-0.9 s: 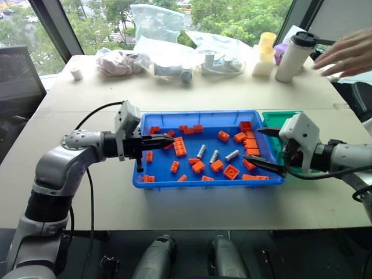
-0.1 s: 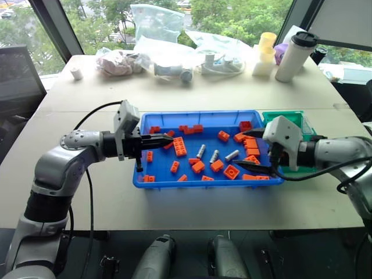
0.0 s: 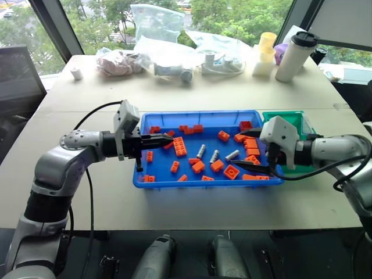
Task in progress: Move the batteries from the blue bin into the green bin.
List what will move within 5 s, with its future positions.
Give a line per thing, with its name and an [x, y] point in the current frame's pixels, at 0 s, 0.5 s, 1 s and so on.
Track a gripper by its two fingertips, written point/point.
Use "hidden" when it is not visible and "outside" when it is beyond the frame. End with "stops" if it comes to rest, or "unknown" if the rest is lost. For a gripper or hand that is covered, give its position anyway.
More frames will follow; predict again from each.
silver battery: [201, 151] [199, 151] [197, 151] [200, 150] [229, 144] [258, 138] [281, 149] hidden hidden hidden hidden
silver battery: [214, 156] [212, 156] [211, 156] [209, 156] [210, 156] [212, 156] [213, 156] [212, 156] [212, 156] [211, 156] [223, 141]
square orange brick: [217, 166] [215, 165] [213, 165] [212, 166] [211, 165] [211, 165] [211, 164] [211, 164] [211, 164] [210, 165] [207, 166]
hollow square orange brick: [231, 172] [229, 171] [227, 171] [224, 170] stops
left gripper: [174, 139]/[173, 141] [172, 136]/[172, 139] [171, 138]/[170, 141] [171, 139]/[170, 141] [175, 138]/[174, 140] [179, 137]/[178, 139] [181, 136]/[181, 138] [181, 137]/[181, 139] [181, 138]/[180, 140] [179, 139]/[179, 141] [177, 140]/[177, 142]
right gripper: [230, 161]/[239, 133] [214, 155]/[211, 126] [203, 156]/[195, 129] [204, 158]/[197, 133] [229, 150]/[227, 130] [254, 142]/[258, 127] [265, 141]/[276, 121] [249, 149]/[253, 127] [233, 157]/[230, 133] [216, 164]/[210, 142] [221, 145]/[220, 138]

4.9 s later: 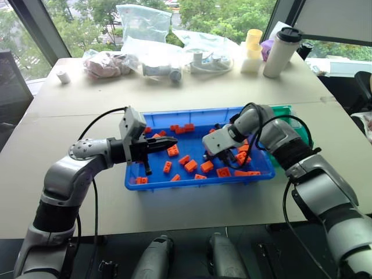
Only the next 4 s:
silver battery: [209, 155] [277, 86] [277, 106] [276, 126] [275, 134] [275, 134] [273, 133] stops
silver battery: hidden [230, 155] [230, 155] [230, 155] [230, 155] [230, 155] hidden [282, 91] [288, 94]
left gripper: [177, 139]/[177, 142] [178, 142]/[178, 144] [182, 140]/[182, 142] [187, 138]/[186, 140] [188, 140]/[188, 142] [188, 143]/[188, 145] stops
right gripper: [208, 159]/[206, 151] [273, 90]/[274, 85] [252, 114]/[259, 105] [231, 138]/[243, 126] [220, 153]/[232, 135] [218, 155]/[226, 136] [220, 158]/[221, 140] [257, 131]/[257, 110] [287, 113]/[288, 91]

